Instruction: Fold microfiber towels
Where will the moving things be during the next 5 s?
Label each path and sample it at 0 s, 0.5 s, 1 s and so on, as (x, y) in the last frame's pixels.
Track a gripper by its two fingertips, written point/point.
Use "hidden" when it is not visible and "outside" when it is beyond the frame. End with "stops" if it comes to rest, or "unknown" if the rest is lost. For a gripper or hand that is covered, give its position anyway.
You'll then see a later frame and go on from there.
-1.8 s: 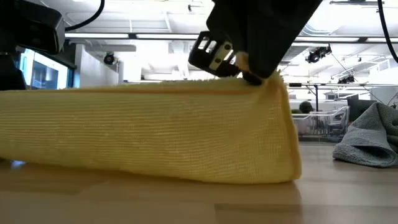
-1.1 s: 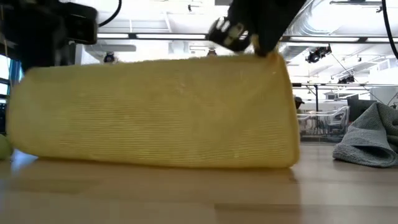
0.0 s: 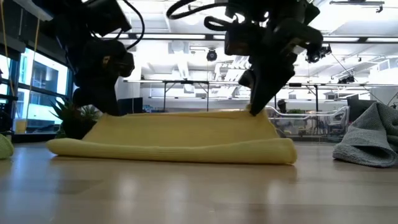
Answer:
yellow microfiber towel: (182, 138) (185, 145) (187, 149) stops
robot's left gripper: (117, 120)/(117, 120) (114, 125)/(116, 124) (105, 119)/(109, 115) (116, 76)/(117, 69) (85, 106)/(85, 91) (35, 131)/(53, 111) (76, 123)/(93, 102) (95, 84)/(90, 59) (93, 86)/(58, 80) (86, 136)/(60, 143) (80, 151)/(59, 158)
robot's right gripper: (258, 116)/(258, 116) (259, 119)/(258, 120) (266, 112)/(261, 113) (295, 92)/(290, 97) (297, 79)/(296, 93) (292, 81)/(290, 92) (290, 79)/(289, 92) (267, 60)/(268, 76) (245, 61)/(250, 76) stops

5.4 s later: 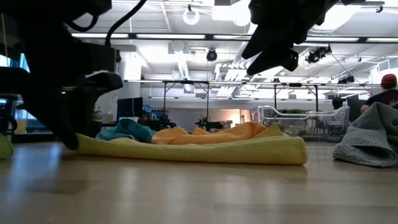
yellow microfiber towel: (188, 149) (183, 149) (178, 149) (174, 149) (170, 149) (169, 150) (172, 150) (173, 150) stops
robot's left gripper: (85, 147)/(75, 151) (78, 148)/(76, 149) (54, 154)/(47, 155) (38, 127)/(9, 127) (151, 86)/(150, 85) (126, 160)/(126, 160) (129, 160)/(129, 160) (131, 159)/(131, 159) (133, 159)/(133, 159) stops
robot's right gripper: (244, 59)/(248, 74) (252, 68)/(255, 80) (258, 86)/(259, 89) (255, 86)/(258, 92) (287, 108)/(287, 109) (279, 136)/(279, 136) (216, 117)/(216, 117) (233, 105)/(233, 105) (293, 113)/(294, 115) (273, 128)/(295, 153) (263, 131)/(287, 156)

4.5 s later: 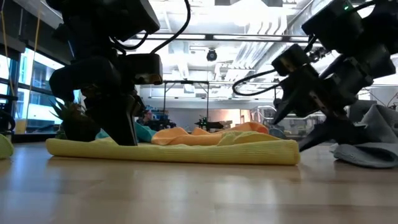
gray microfiber towel: (372, 139) (371, 140) (364, 139) (359, 139) stops
robot's left gripper: (134, 158)/(134, 158) (134, 158)/(134, 158) (136, 158)/(136, 158) (136, 157)/(136, 157) (137, 157)/(137, 157) (141, 156)/(141, 156) stops
robot's right gripper: (273, 128)/(295, 153) (263, 131)/(287, 156) (247, 118)/(265, 142) (228, 68)/(234, 92) (260, 94)/(281, 117) (246, 136)/(272, 156) (219, 113)/(237, 134) (226, 89)/(241, 108) (233, 61)/(245, 83) (233, 54)/(245, 77) (233, 54)/(244, 77)

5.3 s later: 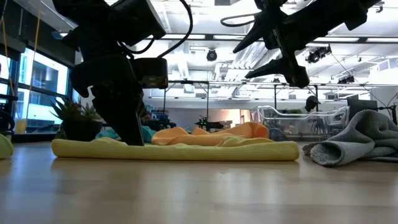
robot's right gripper: (233, 54)/(244, 77) (233, 54)/(244, 77) (233, 54)/(244, 77) (233, 54)/(244, 77) (233, 54)/(244, 77) (233, 54)/(244, 77) (234, 53)/(244, 77) (219, 38)/(229, 56) (234, 121)/(242, 123) (223, 141)/(231, 139) (253, 144)/(256, 133)

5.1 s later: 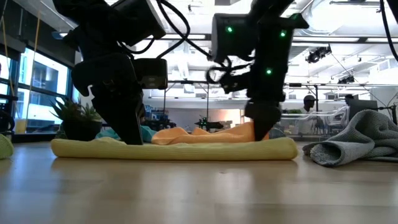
robot's right gripper: (259, 140)/(261, 129) (276, 99)/(282, 93) (282, 91)/(294, 105) (276, 100)/(291, 119) (262, 113)/(279, 130) (270, 90)/(280, 112) (281, 85)/(282, 108) (292, 78)/(281, 92) (294, 113)/(279, 118) (307, 135)/(301, 136) (309, 154)/(309, 154)

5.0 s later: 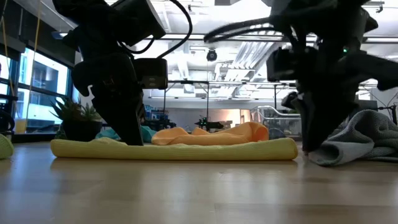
yellow microfiber towel: (175, 150) (175, 150) (175, 150) (175, 150) (175, 150) (175, 150) (179, 149) (178, 149) (199, 148) (211, 148) (210, 149)
gray microfiber towel: (360, 140) (381, 144) stops
robot's left gripper: (142, 155)/(142, 155) (142, 155)/(142, 155) (143, 154)/(143, 154) (142, 155)/(142, 155) (142, 155)/(142, 155) (142, 155)/(142, 155) (142, 154)/(142, 154) (143, 154)/(143, 154) (144, 154)/(144, 154) (157, 144)/(157, 144) (163, 129)/(163, 129)
robot's right gripper: (309, 154)/(309, 154) (382, 151)/(382, 151) (297, 89)/(298, 91) (267, 143)/(288, 159) (248, 144)/(270, 162) (256, 152)/(262, 156) (267, 142)/(270, 144) (273, 144)/(273, 144) (289, 133)/(289, 133) (290, 126)/(290, 126) (270, 137)/(270, 137)

